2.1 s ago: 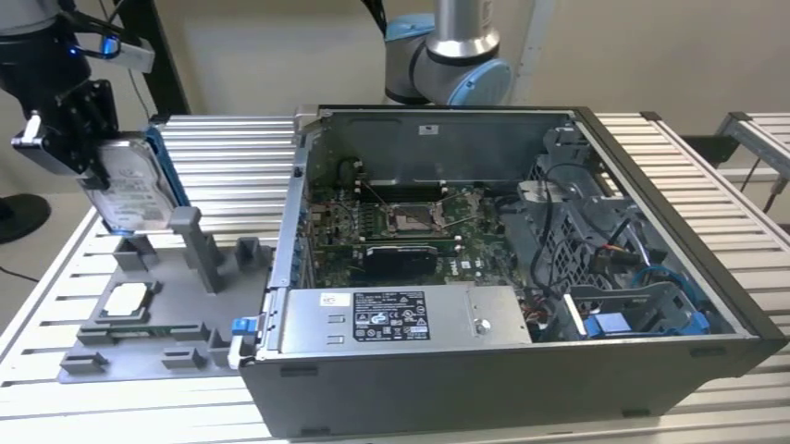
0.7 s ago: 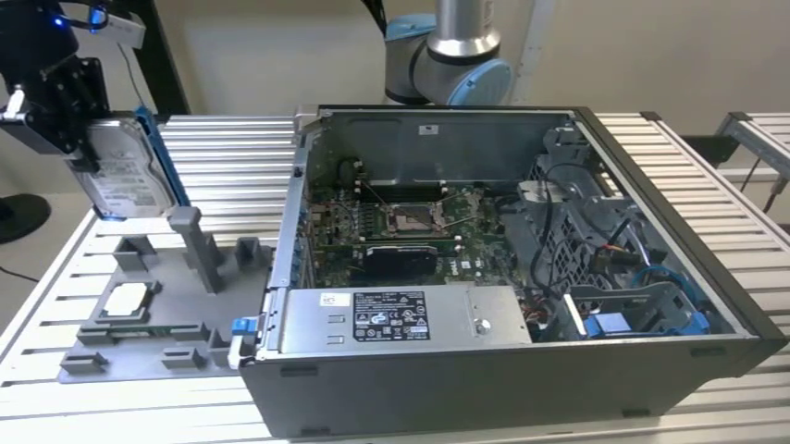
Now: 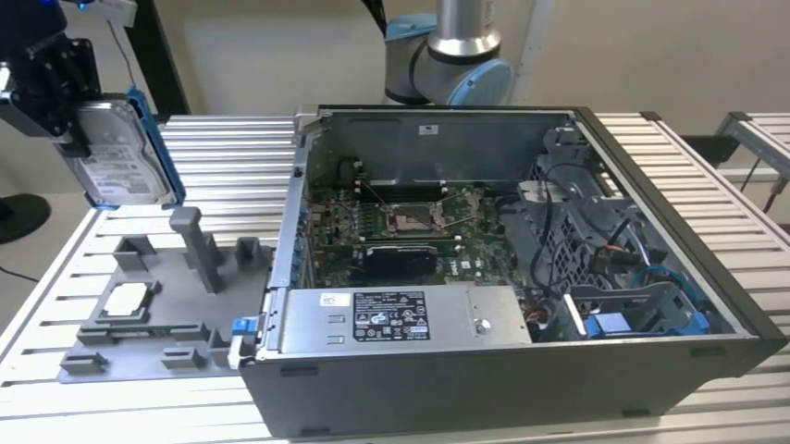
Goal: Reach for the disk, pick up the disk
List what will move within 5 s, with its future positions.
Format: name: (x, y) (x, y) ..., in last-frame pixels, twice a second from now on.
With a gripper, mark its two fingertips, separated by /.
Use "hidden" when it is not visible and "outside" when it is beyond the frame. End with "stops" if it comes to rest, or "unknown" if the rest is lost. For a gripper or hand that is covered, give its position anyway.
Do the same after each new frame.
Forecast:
hard disk in blue caddy: (120, 152) (113, 139) (104, 122) (92, 101) (81, 79) (73, 61) (77, 57) (82, 52) (87, 48) (99, 46) (120, 46)
gripper: (88, 147)/(88, 147) (80, 134)/(80, 134) (70, 117)/(70, 117) (58, 97)/(58, 97) (46, 75)/(46, 75) (32, 52)/(32, 52) (25, 39)/(25, 39) (27, 39)/(27, 39) (45, 39)/(45, 39) (67, 38)/(67, 38) (91, 38)/(91, 38)

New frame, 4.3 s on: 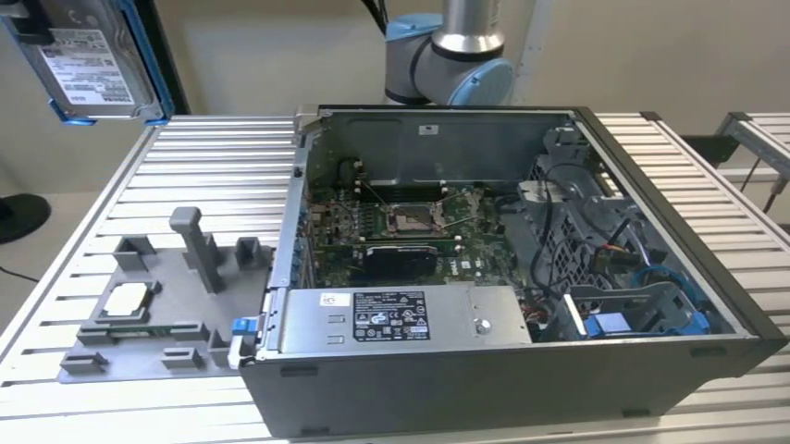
hard disk in blue caddy: (90, 46) (111, 46) (132, 46) (154, 46) (175, 46) (192, 46) (208, 46) (224, 46) (240, 46) (256, 46) (275, 46)
gripper: (58, 38)/(58, 38) (81, 38)/(81, 38) (105, 38)/(105, 38) (128, 38)/(128, 38) (149, 37)/(149, 37) (169, 37)/(169, 37) (187, 37)/(187, 37) (205, 37)/(205, 37) (221, 37)/(221, 37) (239, 37)/(239, 37) (258, 37)/(258, 37)

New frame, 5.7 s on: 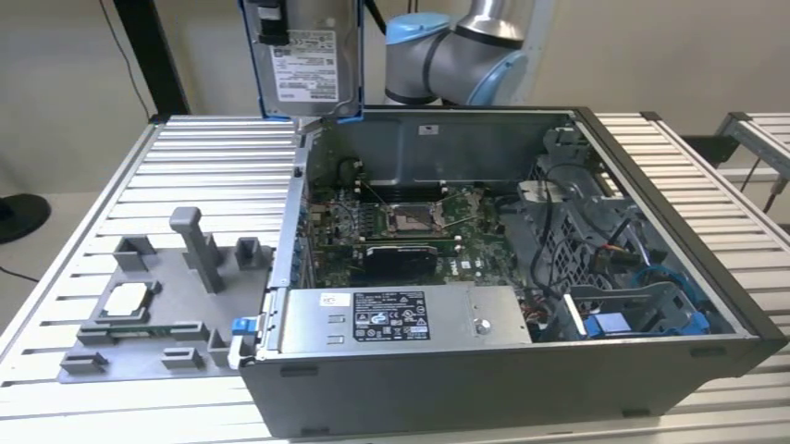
hard disk in blue caddy: (302, 46) (322, 46) (342, 46) (362, 46) (380, 46) (398, 46) (416, 46) (434, 46) (451, 46) (468, 46) (481, 46)
gripper: (289, 36)/(289, 36) (309, 36)/(309, 36) (329, 36)/(329, 36) (348, 36)/(348, 36) (370, 36)/(370, 36) (392, 36)/(392, 36) (408, 36)/(408, 36) (425, 36)/(425, 36) (441, 35)/(441, 35) (456, 35)/(456, 35) (470, 35)/(470, 35)

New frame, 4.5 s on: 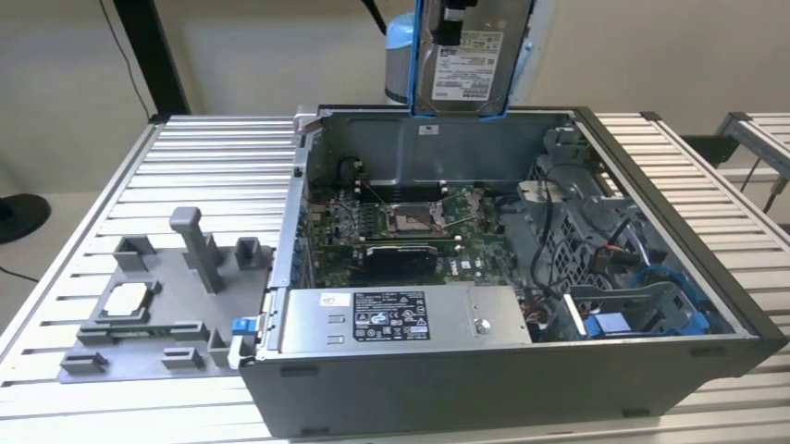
hard disk in blue caddy: (468, 46) (481, 46) (495, 46) (509, 46) (522, 46) (534, 46) (547, 46) (553, 46) (560, 46) (571, 46) (579, 46)
gripper: (456, 35)/(456, 35) (470, 35)/(470, 35) (485, 35)/(485, 35) (498, 35)/(498, 35) (512, 35)/(512, 35) (524, 35)/(524, 35) (536, 35)/(536, 35) (543, 35)/(543, 35) (549, 35)/(549, 35) (560, 35)/(560, 35) (571, 35)/(571, 35)

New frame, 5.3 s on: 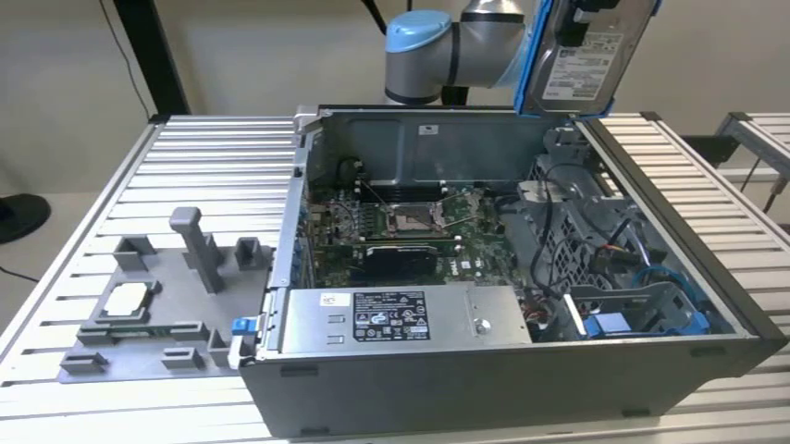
hard disk in blue caddy: (584, 46) (586, 46) (588, 46) (589, 47) (591, 47) (593, 48) (595, 50) (597, 51) (601, 52) (607, 53) (612, 55)
gripper: (575, 35)/(575, 35) (576, 35)/(576, 35) (577, 35)/(577, 35) (578, 35)/(578, 35) (579, 36)/(579, 36) (581, 38)/(581, 38) (582, 39)/(582, 39) (585, 40)/(585, 40) (589, 41)/(589, 41) (595, 42)/(595, 42) (600, 45)/(600, 45)

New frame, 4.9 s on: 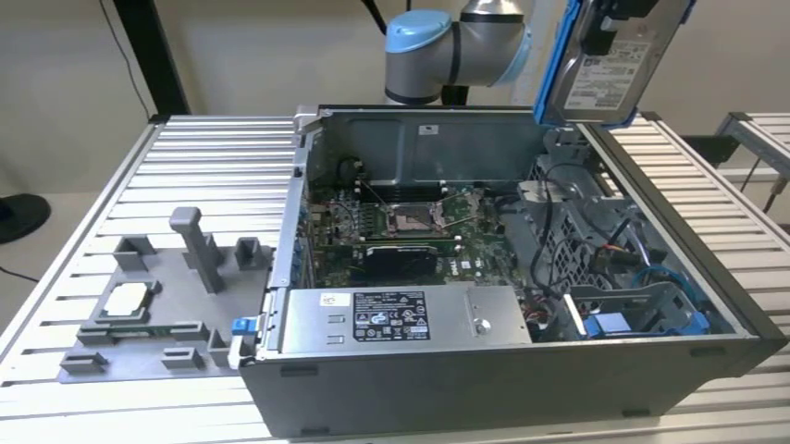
hard disk in blue caddy: (611, 54) (616, 57) (621, 59) (625, 62) (629, 65) (634, 70) (640, 75) (641, 80) (642, 86) (646, 92) (653, 101)
gripper: (599, 44)/(599, 44) (605, 46)/(605, 46) (610, 49)/(610, 49) (613, 51)/(613, 51) (616, 54)/(616, 54) (622, 60)/(622, 60) (626, 66)/(626, 66) (626, 73)/(626, 73) (624, 78)/(624, 78) (629, 85)/(629, 85) (635, 93)/(635, 93)

